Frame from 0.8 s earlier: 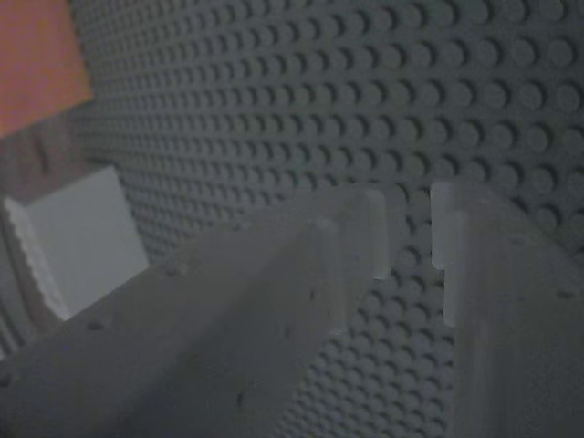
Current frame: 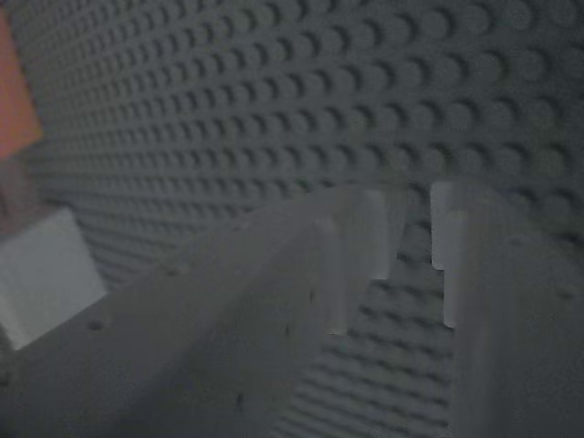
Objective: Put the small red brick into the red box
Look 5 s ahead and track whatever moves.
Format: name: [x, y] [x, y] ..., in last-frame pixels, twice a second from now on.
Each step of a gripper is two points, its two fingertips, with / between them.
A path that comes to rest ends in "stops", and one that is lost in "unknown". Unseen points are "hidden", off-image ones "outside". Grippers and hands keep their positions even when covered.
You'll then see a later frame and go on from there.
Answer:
small red brick: hidden [288, 7] [309, 72] [329, 136] [348, 190] [362, 203] [362, 203] [362, 203] hidden hidden hidden
robot gripper: [400, 228]/[433, 225] [305, 219]/[433, 225] [277, 219]/[433, 225] [250, 219]/[433, 225] [243, 220]/[433, 225] [300, 224]/[435, 225] [300, 224]/[435, 225] [313, 224]/[435, 225] [347, 226]/[434, 225] [380, 227]/[433, 225] [400, 228]/[433, 225]

